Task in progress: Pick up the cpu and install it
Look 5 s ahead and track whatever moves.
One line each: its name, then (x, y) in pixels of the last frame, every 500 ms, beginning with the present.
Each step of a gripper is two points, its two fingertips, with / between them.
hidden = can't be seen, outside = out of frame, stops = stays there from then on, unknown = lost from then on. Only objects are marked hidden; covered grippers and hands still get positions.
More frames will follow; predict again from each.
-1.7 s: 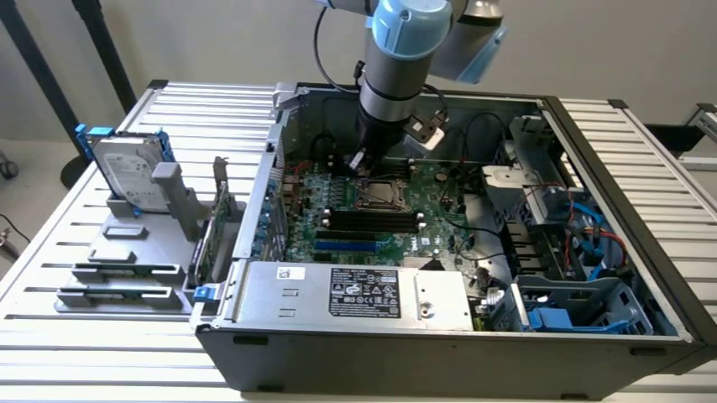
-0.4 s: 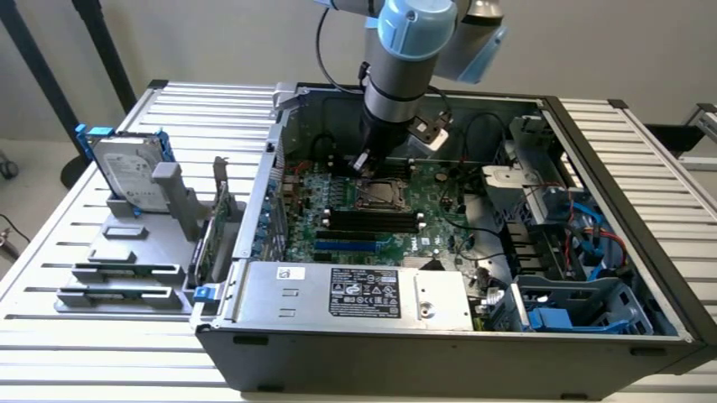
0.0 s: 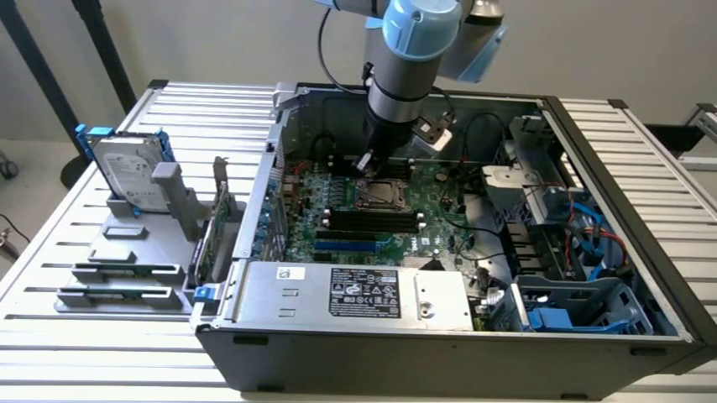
gripper: (373, 176)/(373, 176) (376, 176)/(376, 176) (380, 176)/(380, 176) (385, 177)/(385, 176) stops

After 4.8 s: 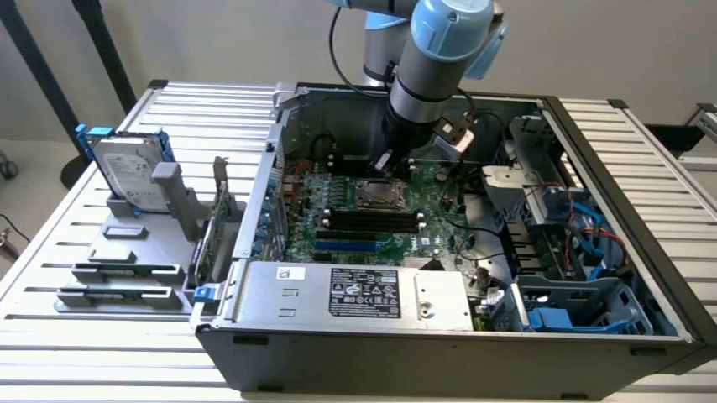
gripper: (388, 175)/(388, 175) (383, 175)/(383, 175) (377, 177)/(377, 177) (374, 178)/(375, 178) (373, 179)/(373, 179) (371, 180)/(371, 180) (368, 183)/(368, 182) (364, 186)/(364, 186) (361, 190)/(362, 190) (360, 193)/(361, 193) (358, 195)/(358, 195)

